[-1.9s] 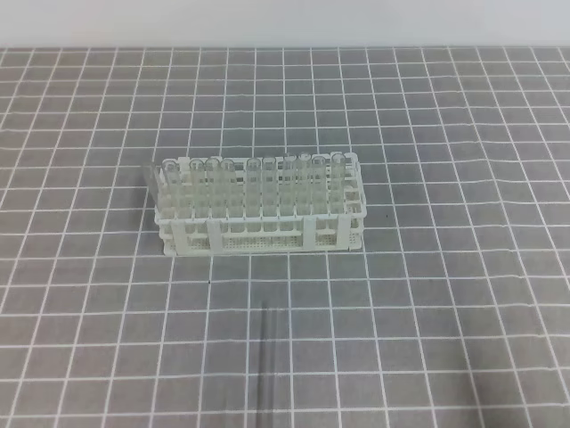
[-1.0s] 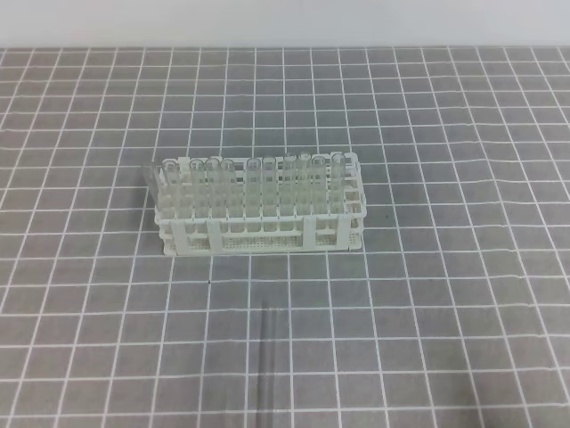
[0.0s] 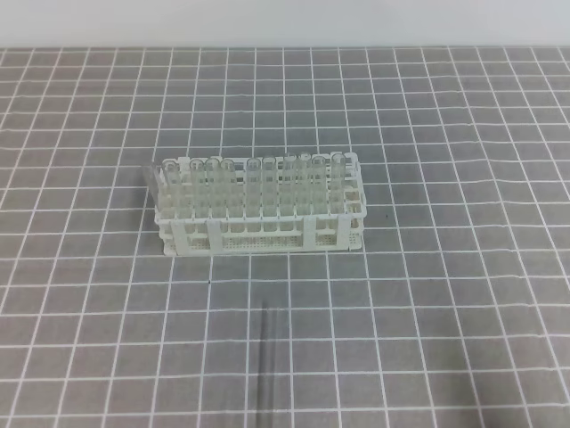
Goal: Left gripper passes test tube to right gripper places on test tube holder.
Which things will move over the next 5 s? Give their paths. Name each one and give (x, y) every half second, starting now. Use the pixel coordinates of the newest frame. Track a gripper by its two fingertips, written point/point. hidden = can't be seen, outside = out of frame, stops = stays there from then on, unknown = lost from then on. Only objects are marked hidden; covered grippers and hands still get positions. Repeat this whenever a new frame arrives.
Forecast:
clear glass test tube: (268, 369) (268, 369) (268, 369) (268, 369) (268, 369) (268, 369) (268, 369) (267, 368) (266, 367) (259, 359) (270, 309)
left gripper: outside outside outside (227, 330)/(228, 315) (331, 355)/(338, 336) (310, 363)/(329, 337) (290, 371)/(318, 342) (278, 383)/(302, 360) (265, 395)/(285, 378) (249, 387)/(267, 373) (255, 341)/(265, 329)
right gripper: outside outside outside (518, 315)/(525, 297) (515, 323)/(521, 304) (515, 322)/(522, 303) (515, 321)/(522, 302) (514, 322)/(520, 303) (512, 323)/(518, 304) (512, 322)/(518, 303) (508, 326)/(515, 307)

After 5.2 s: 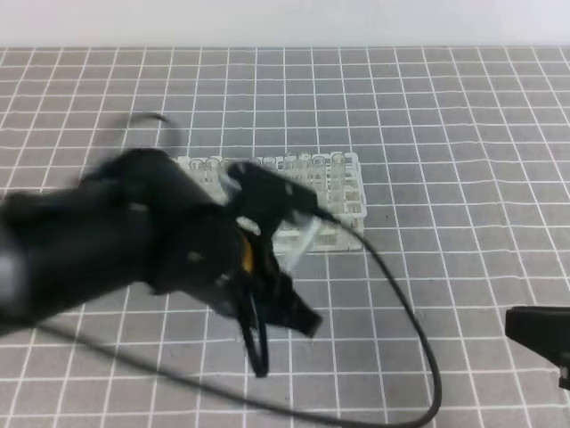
clear glass test tube: (279, 277) (251, 250) (222, 223) (194, 196) (198, 196) (211, 190) (214, 194) (213, 214) (217, 220) (222, 223) (225, 224)
left gripper: (263, 312)/(268, 301) (247, 284)/(243, 273) (231, 256)/(218, 246) (216, 228)/(193, 218) (219, 228)/(197, 216) (229, 222)/(207, 208) (230, 225)/(207, 213) (228, 242)/(206, 232) (232, 248)/(209, 239) (237, 253)/(214, 244) (239, 255)/(216, 246)
right gripper: (506, 329)/(512, 309) (462, 281)/(470, 262) (419, 233)/(427, 214) (375, 185)/(385, 167) (357, 246)/(378, 221) (261, 207)/(316, 160) (190, 158)/(256, 117) (176, 150)/(243, 115) (174, 156)/(237, 122) (172, 162)/(231, 129) (173, 164)/(222, 136)

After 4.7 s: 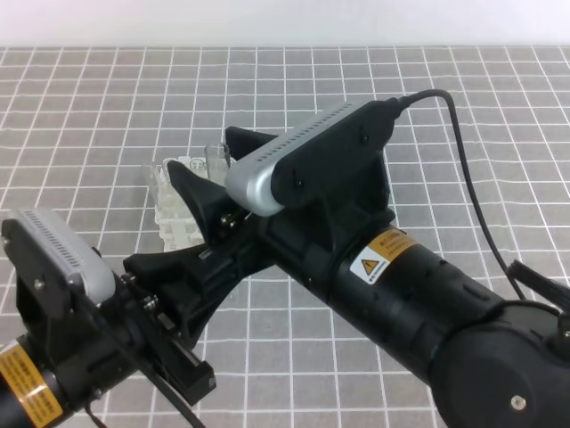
clear glass test tube: (224, 225) (225, 224) (224, 223) (234, 218) (282, 225) (330, 233) (330, 236) (330, 239) (358, 210) (399, 158) (388, 142)
left gripper: (239, 255)/(216, 246) (239, 255)/(216, 246) (239, 255)/(216, 245) (254, 280)/(212, 239) (185, 337)/(156, 307) (116, 393)/(101, 375) (95, 395)/(81, 381) (91, 395)/(77, 382) stops
right gripper: (171, 165)/(228, 132) (175, 163)/(218, 138) (173, 163)/(195, 150) (184, 156)/(207, 143) (232, 164)/(254, 150) (281, 171)/(302, 158) (278, 177)/(300, 163) (277, 180)/(298, 165) (312, 151)/(333, 138) (370, 98)/(392, 86) (368, 85)/(387, 75)

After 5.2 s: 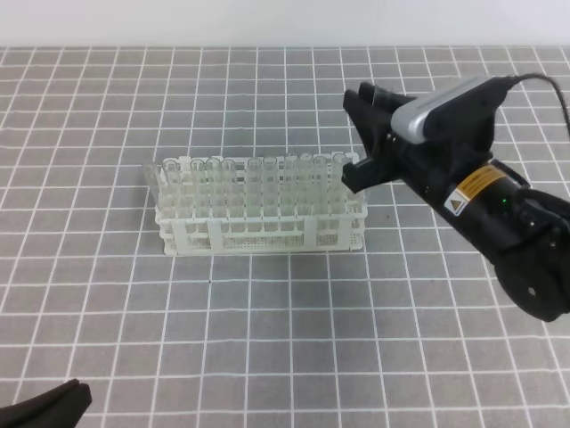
clear glass test tube: (367, 150) (365, 157) (359, 150) (361, 162) (364, 157) (360, 163) (358, 162) (358, 164) (358, 176) (358, 198) (358, 198)
right gripper: (347, 95)/(364, 86) (343, 104)/(360, 96) (336, 98)/(352, 90) (338, 112)/(353, 104) (343, 106)/(359, 98) (339, 112)/(354, 105) (337, 111)/(352, 103) (336, 114)/(351, 106) (335, 114)/(355, 103) (354, 108)/(382, 91) (458, 117)/(475, 99)

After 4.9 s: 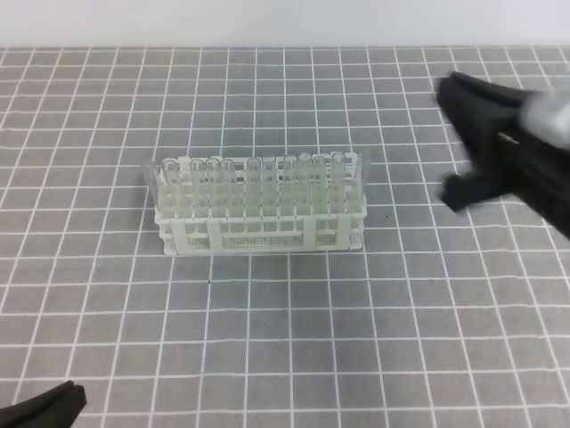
left gripper: (85, 397)/(71, 383) (85, 397)/(71, 383) (82, 398)/(69, 385) (79, 399)/(66, 386) (78, 399)/(65, 386) (78, 399)/(65, 385) (78, 399)/(65, 385) (72, 394)/(59, 381) outside outside outside
right gripper: (439, 92)/(454, 75) (533, 218)/(556, 197) outside outside outside outside outside outside outside outside outside

